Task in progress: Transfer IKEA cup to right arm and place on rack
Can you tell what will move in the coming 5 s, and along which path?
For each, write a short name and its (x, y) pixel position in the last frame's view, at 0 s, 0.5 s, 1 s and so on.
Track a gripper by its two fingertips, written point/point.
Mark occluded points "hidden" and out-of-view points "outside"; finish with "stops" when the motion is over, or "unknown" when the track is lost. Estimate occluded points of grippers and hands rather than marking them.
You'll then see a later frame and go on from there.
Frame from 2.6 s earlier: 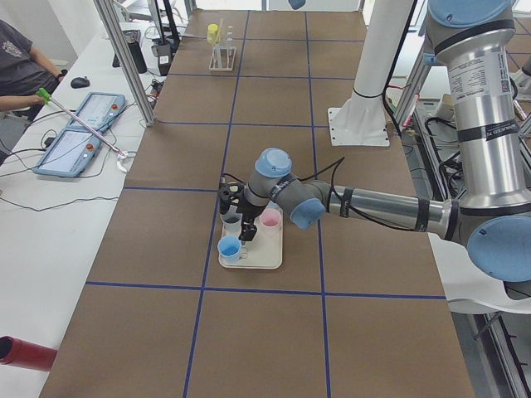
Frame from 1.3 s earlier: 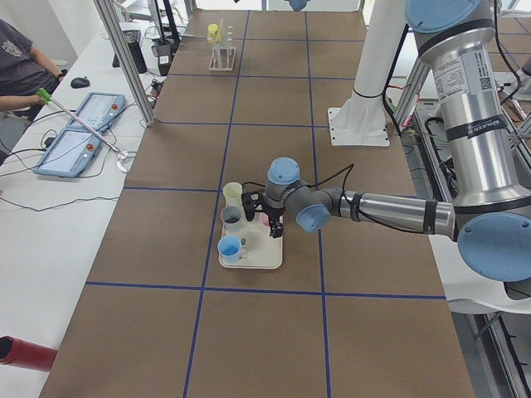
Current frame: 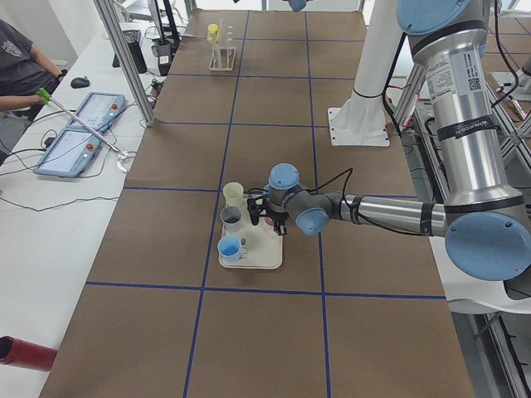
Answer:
pink cup: (270, 221) (254, 204) (237, 186) (221, 165) (206, 117) (219, 87) (230, 63) (235, 58) (240, 53) stops
robot's left gripper: (276, 230)/(276, 229) (273, 237)/(273, 236) (259, 219)/(259, 218) (227, 169)/(226, 168) (215, 123)/(215, 122) (222, 91)/(222, 91) (242, 70)/(241, 69) (253, 61)/(253, 60) (252, 61)/(251, 60) (247, 60)/(247, 59) (243, 58)/(243, 58)
robot's right gripper: outside/(233, 2) outside/(233, 2) outside/(233, 4) (233, 1)/(234, 7) (233, 2)/(235, 11) (233, 1)/(235, 13) (238, 0)/(240, 15) (244, 7)/(246, 24) (252, 20)/(255, 38) (250, 27)/(253, 46) (248, 28)/(252, 48)

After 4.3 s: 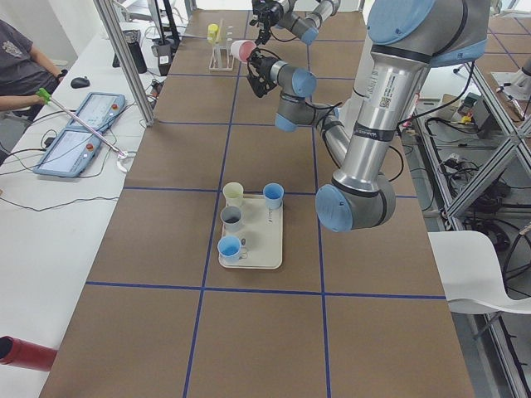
pink cup: (243, 51) (240, 50) (237, 50) (239, 49) (243, 47) (248, 46) (250, 45) (252, 43) (254, 42) (250, 38) (247, 34)
robot's left gripper: (248, 60)/(248, 59) (244, 59)/(244, 59) (241, 57)/(241, 57) (243, 60)/(243, 59) (248, 57)/(248, 57) (253, 53)/(253, 53) (257, 52)/(256, 51) (258, 50)/(257, 50) (259, 50)/(258, 49) (262, 54)/(257, 44) (264, 58)/(256, 41)
robot's right gripper: (251, 26)/(254, 45) (249, 27)/(253, 47) (247, 29)/(251, 49) (247, 30)/(251, 49) (247, 31)/(251, 50) (246, 31)/(251, 51) (246, 32)/(250, 51) (246, 33)/(250, 52) (245, 35)/(249, 52) (245, 38)/(248, 52) (238, 29)/(242, 43)

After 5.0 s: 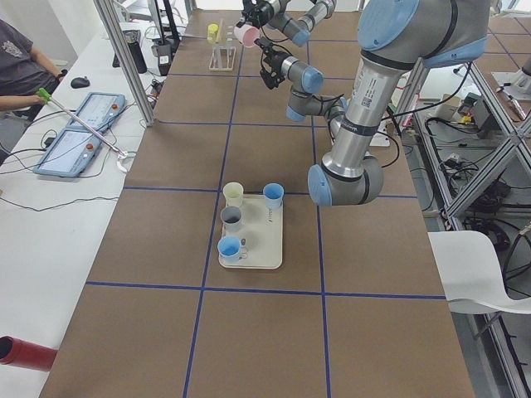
pink cup: (246, 34) (229, 26) (214, 25) (200, 23) (192, 19) (188, 15) (190, 14) (194, 15) (199, 19) (204, 22) (206, 24)
robot's left gripper: (264, 58)/(256, 41) (260, 60)/(256, 39) (247, 57)/(246, 32) (225, 67)/(225, 42) (213, 100)/(213, 78) (210, 136)/(212, 114) (213, 152)/(215, 130) (213, 154)/(215, 132) stops
robot's right gripper: (237, 28)/(240, 42) (220, 19)/(223, 32) (205, 19)/(208, 26) (191, 17)/(195, 19) (182, 14)/(186, 12) (178, 9)/(183, 3) (179, 9)/(184, 1) (187, 16)/(191, 8) (195, 22)/(198, 14) (199, 25)/(203, 17) (201, 28)/(204, 19)

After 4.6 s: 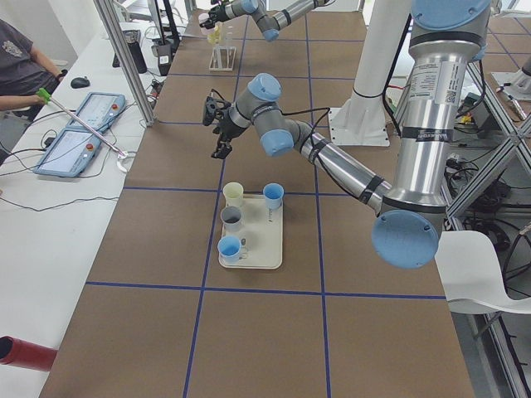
pink cup: (205, 22) (207, 24) (208, 26) (209, 28) (210, 28) (210, 29) (212, 30) (213, 31) (214, 35) (213, 37) (212, 39)
robot's right gripper: (200, 26)/(203, 17) (201, 29)/(204, 20) (203, 30)/(206, 21) (204, 31)/(207, 22) (205, 31)/(208, 23) (205, 33)/(208, 24) (207, 33)/(210, 25) (208, 33)/(211, 25) (207, 34)/(210, 25) (205, 29)/(208, 17) (200, 20)/(204, 8)

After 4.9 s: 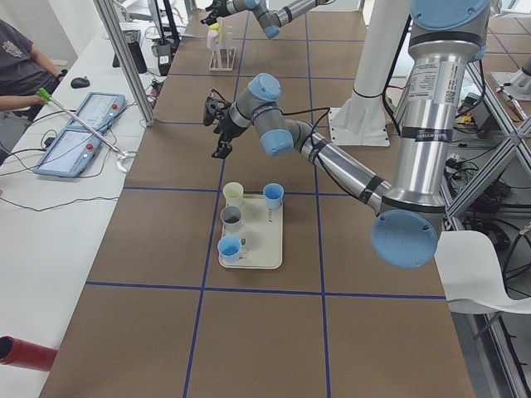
blue cup: (273, 196) (273, 196) (273, 196) (273, 196) (273, 196) (273, 196) (273, 196) (273, 196) (273, 196) (269, 190) (262, 173)
robot's left gripper: (214, 156)/(215, 134) (213, 162)/(215, 140) (231, 186)/(230, 164) (249, 208)/(246, 185) (270, 205)/(264, 184) (279, 208)/(273, 188) (278, 209)/(272, 191) (276, 210)/(271, 194) (277, 207)/(274, 200) (278, 198)/(277, 198) (265, 180)/(265, 180)
robot's right gripper: (201, 22)/(205, 11) (199, 7)/outside outside outside/(218, 4) (218, 3)/(221, 10) (219, 5)/(222, 13) (219, 5)/(222, 14) (219, 6)/(222, 14) stops

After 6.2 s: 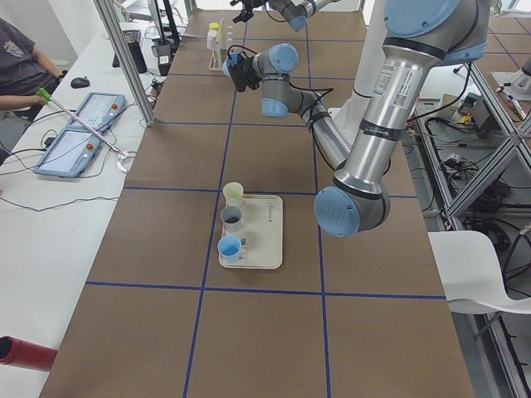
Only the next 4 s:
blue cup: (232, 66) (243, 52) (248, 47) (246, 50) (244, 52) stops
robot's left gripper: (238, 76)/(238, 76) (248, 59)/(247, 58) (253, 57)/(253, 56) (250, 60)/(250, 60) (248, 61)/(248, 61) (246, 64)/(246, 64) (244, 62)/(244, 62) (247, 62)/(247, 61) (249, 63)/(249, 62)
robot's right gripper: (230, 6)/(233, 21) (235, 7)/(239, 25) (239, 10)/(244, 29) (242, 25)/(248, 45) (241, 36)/(246, 55) (242, 38)/(246, 57) stops

